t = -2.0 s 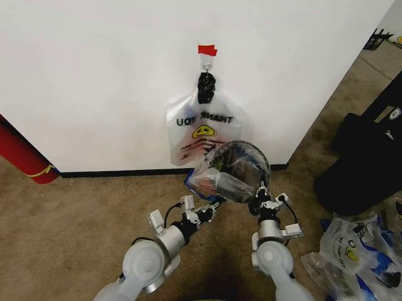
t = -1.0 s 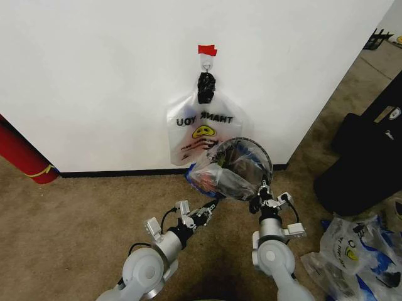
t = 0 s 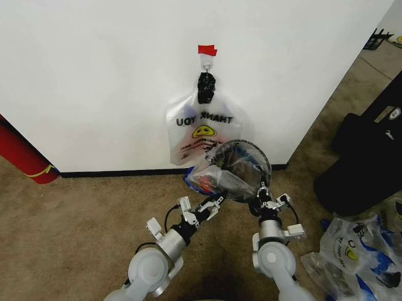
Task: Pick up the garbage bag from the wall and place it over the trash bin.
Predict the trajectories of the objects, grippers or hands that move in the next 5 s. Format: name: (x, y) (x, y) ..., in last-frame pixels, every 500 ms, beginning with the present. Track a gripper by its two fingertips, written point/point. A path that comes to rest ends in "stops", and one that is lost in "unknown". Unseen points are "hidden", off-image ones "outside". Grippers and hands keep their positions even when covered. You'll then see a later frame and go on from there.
red trash bin with dark rim: (232, 171) (232, 171) (232, 171) (232, 171) (231, 171) (230, 171) (228, 172) (227, 175) (225, 179) (220, 180) (217, 181)
clear garbage bag with blue handle: (229, 173) (229, 173) (229, 173) (229, 174) (227, 174) (226, 173) (226, 174) (223, 178) (220, 181) (216, 183) (213, 185)
robot's left gripper: (215, 196)/(226, 192) (214, 196)/(224, 193) (217, 196)/(220, 195) (220, 197)/(220, 197) (214, 204)/(214, 204) (206, 202)/(206, 202) (190, 212)/(197, 211) (178, 208)/(196, 207) (162, 201)/(183, 201) (163, 202)/(184, 202) (165, 205)/(186, 207)
robot's right gripper: (263, 178)/(263, 178) (261, 178)/(261, 178) (262, 177)/(262, 177) (263, 178)/(263, 178) (262, 176)/(262, 176) (261, 178)/(261, 178) (260, 176)/(260, 176) (257, 178)/(257, 178) (254, 184)/(254, 184) (246, 184)/(246, 184) (247, 184)/(247, 183)

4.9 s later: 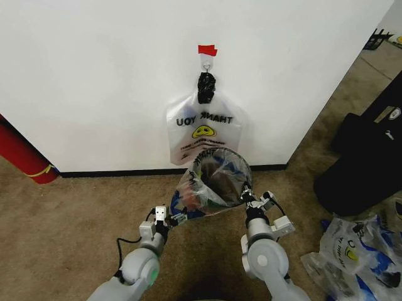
red trash bin with dark rim: (217, 179) (215, 189) (213, 205) stops
clear garbage bag with blue handle: (213, 184) (213, 192) (212, 207) stops
robot's left gripper: (166, 204)/(186, 205) (167, 205)/(190, 208) (170, 203)/(197, 205) (172, 208)/(198, 210) (171, 211)/(197, 214) (171, 212)/(198, 214) (171, 212)/(197, 215) (153, 166)/(182, 171) (121, 148)/(152, 152) (123, 151)/(154, 155) (106, 153)/(138, 156)
robot's right gripper: (246, 183)/(246, 183) (241, 187)/(241, 186) (238, 198)/(238, 198) (239, 204)/(239, 204) (242, 203)/(236, 200) (249, 206)/(232, 198) (260, 209)/(240, 200) (270, 156)/(241, 161) (279, 162)/(246, 167) (292, 160)/(259, 164) (297, 163)/(266, 165)

